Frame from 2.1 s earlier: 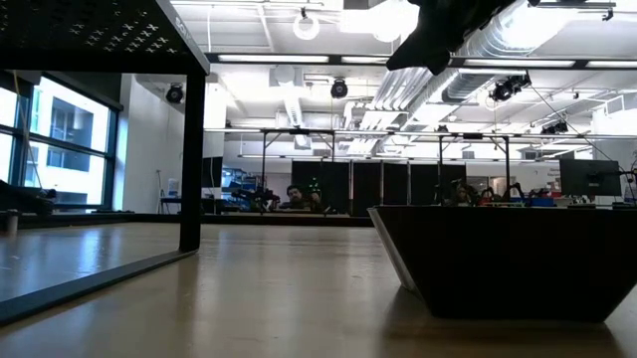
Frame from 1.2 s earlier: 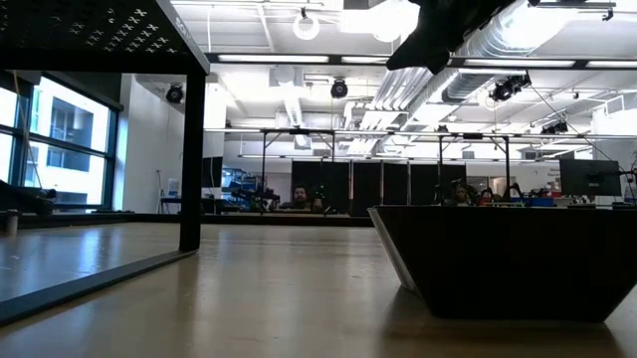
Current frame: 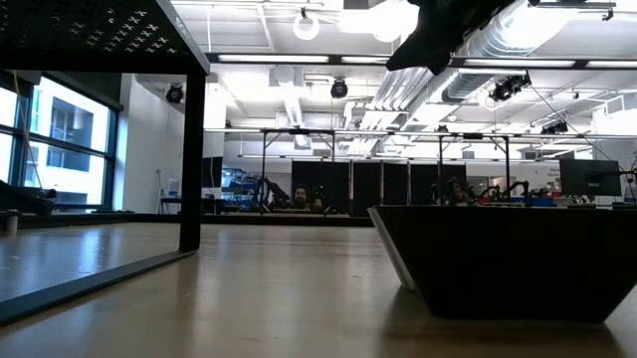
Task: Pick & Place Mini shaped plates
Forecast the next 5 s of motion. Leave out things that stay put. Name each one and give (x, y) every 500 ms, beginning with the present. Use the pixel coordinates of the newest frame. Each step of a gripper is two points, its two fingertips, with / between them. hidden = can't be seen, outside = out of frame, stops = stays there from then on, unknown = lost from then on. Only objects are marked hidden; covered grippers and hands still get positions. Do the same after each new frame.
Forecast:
small shallow black plate: hidden hidden hidden hidden hidden hidden hidden hidden (411, 161) (322, 191) (245, 209)
robot's left gripper: outside outside outside outside (293, 7)/(293, 7) (288, 48)/(288, 48) (288, 49)/(288, 49) (288, 49)/(288, 49) (285, 60)/(285, 60) (258, 76)/(258, 76) (231, 99)/(231, 98)
robot's right gripper: (387, 67)/(387, 68) (387, 68)/(387, 68) (387, 68)/(387, 68) (382, 64)/(382, 64) (412, 125)/(412, 125) (488, 200)/(498, 203) (489, 225)/(504, 230) (489, 223)/(490, 224) (428, 167)/(428, 167) (334, 190)/(334, 190) (263, 202)/(264, 202)

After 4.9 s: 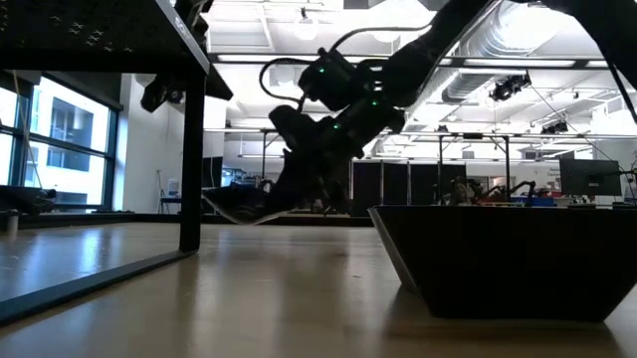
small shallow black plate: (245, 205) (244, 225) (247, 226) (249, 227) (226, 169) (210, 130) hidden hidden hidden hidden hidden
robot's left gripper: (233, 93)/(233, 93) (221, 118)/(221, 118) (220, 177)/(224, 174) (219, 219)/(231, 213) (230, 205)/(230, 205) (171, 65)/(171, 65) outside outside outside outside outside
robot's right gripper: (267, 205)/(268, 205) (271, 176)/(276, 184) (301, 112)/(302, 113) (303, 104)/(303, 104) (306, 107)/(306, 107) (318, 97)/(318, 97) (319, 98)/(319, 98) (319, 99)/(319, 99) (319, 99)/(319, 99) (319, 98)/(319, 98) (347, 96)/(347, 96)

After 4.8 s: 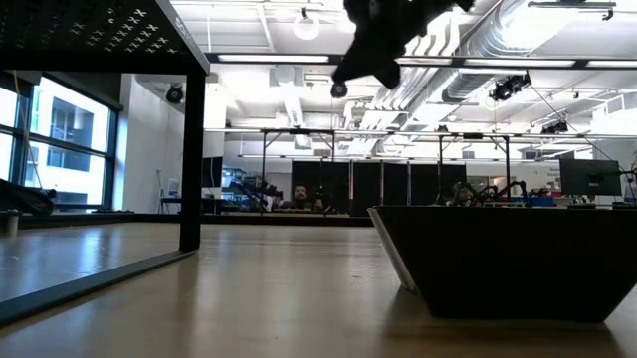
black angular dish: (509, 262) (509, 262) (508, 259) (507, 257) (427, 208) (290, 150) (249, 185) (207, 220) (207, 220) (208, 220) (194, 140)
robot's left gripper: outside outside outside (212, 8)/(212, 8) (211, 18)/(211, 18) (215, 52)/(215, 52) (208, 93)/(208, 93) (192, 144)/(192, 144) (189, 180)/(198, 175) (184, 215)/(192, 211) (190, 179)/(190, 179)
robot's right gripper: (332, 78)/(332, 78) (383, 125)/(383, 125) (453, 121)/(448, 133) (482, 221)/(464, 230) (443, 216)/(442, 217) (310, 154)/(310, 154) (246, 185)/(246, 185) (245, 198)/(247, 200) (286, 153)/(287, 154) (284, 108)/(284, 108) (292, 103)/(292, 104)

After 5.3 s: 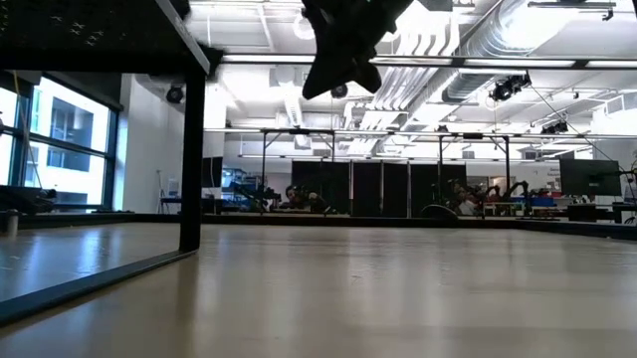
robot's left gripper: (172, 81)/(172, 80) outside outside outside outside outside outside (214, 22)/(214, 22) (218, 69)/(218, 69) (222, 66)/(222, 66) (187, 108)/(187, 108)
robot's right gripper: (304, 96)/(305, 96) (308, 94)/(308, 94) (306, 93)/(307, 93) (302, 90)/(303, 90) (302, 89)/(302, 89) (302, 89)/(302, 89) (289, 53)/(289, 53) (403, 52)/(403, 53) (467, 75)/(467, 75) (491, 96)/(491, 97) (489, 95)/(489, 96)

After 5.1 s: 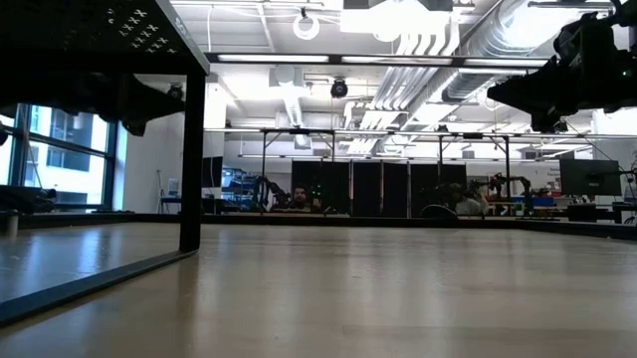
robot's left gripper: (183, 110)/(183, 110) (175, 126)/(175, 126) (177, 129)/(177, 128) (175, 109)/(175, 109) (175, 114)/(175, 114) stops
robot's right gripper: (489, 95)/(489, 96) (488, 97)/(488, 97) (487, 99)/(487, 99) (487, 101)/(487, 101) (486, 101)/(486, 101) (483, 110)/(483, 110) stops

